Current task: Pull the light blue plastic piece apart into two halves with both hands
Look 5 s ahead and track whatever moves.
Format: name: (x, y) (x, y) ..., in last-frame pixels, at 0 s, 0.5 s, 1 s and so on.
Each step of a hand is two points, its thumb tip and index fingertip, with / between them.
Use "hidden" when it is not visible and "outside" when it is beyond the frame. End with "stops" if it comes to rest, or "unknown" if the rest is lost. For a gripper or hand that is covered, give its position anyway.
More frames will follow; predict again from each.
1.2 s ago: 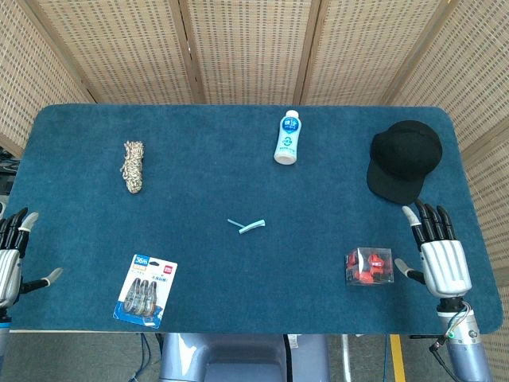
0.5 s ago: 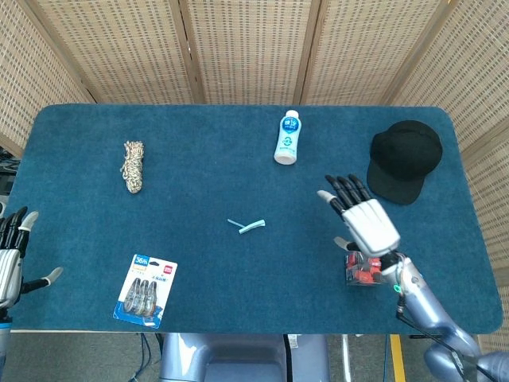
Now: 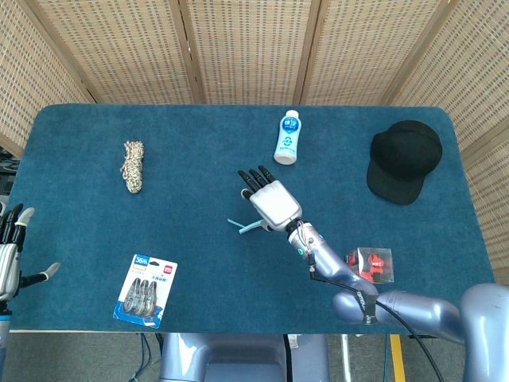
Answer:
long light blue plastic half: (252, 227) (252, 227) (252, 227) (252, 227) (250, 228) (243, 228) (238, 226) (231, 223) (232, 223) (235, 221) (237, 221)
short light blue plastic half: (236, 224) (236, 224) (236, 224) (237, 224) (235, 224) (229, 224) (223, 221) (216, 218) (217, 218) (220, 217) (222, 217)
left robot hand: (59, 264)/(33, 208) (59, 263)/(34, 208) (60, 263)/(36, 208) (61, 264)/(37, 208) (64, 262)/(43, 205) (72, 255)/(56, 197) (133, 208)/(138, 167) (178, 207)/(184, 181) (192, 214)/(195, 199) (205, 214)/(206, 207) (212, 215)/(212, 209)
right robot hand: (262, 224)/(243, 195) (256, 224)/(243, 206) (256, 226)/(246, 214) (258, 226)/(251, 216) (257, 227)/(251, 217) (252, 227)/(247, 218) (247, 225)/(241, 215) (241, 223)/(236, 214) (241, 221)/(238, 213) (244, 220)/(240, 212) (246, 220)/(242, 212)

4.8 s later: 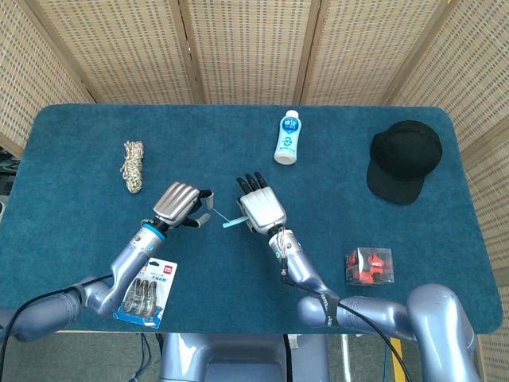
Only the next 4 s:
long light blue plastic half: (236, 220) (237, 221) (238, 220) (240, 219) (242, 218) (248, 214) (258, 211) (266, 209) (266, 209)
short light blue plastic half: (222, 216) (223, 216) (223, 215) (225, 215) (226, 213) (207, 206) (164, 201) (146, 206) (146, 208)
left robot hand: (210, 215)/(211, 208) (213, 213)/(213, 208) (214, 211)/(214, 206) (218, 212)/(219, 207) (222, 211)/(223, 207) (202, 205)/(204, 201) (154, 202)/(156, 179) (109, 212)/(106, 158) (80, 216)/(66, 158)
right robot hand: (246, 220)/(242, 212) (247, 219)/(243, 211) (248, 218)/(245, 211) (249, 218)/(246, 210) (251, 216)/(248, 208) (258, 214)/(255, 206) (270, 212)/(262, 189) (303, 204)/(288, 156) (339, 189)/(325, 138)

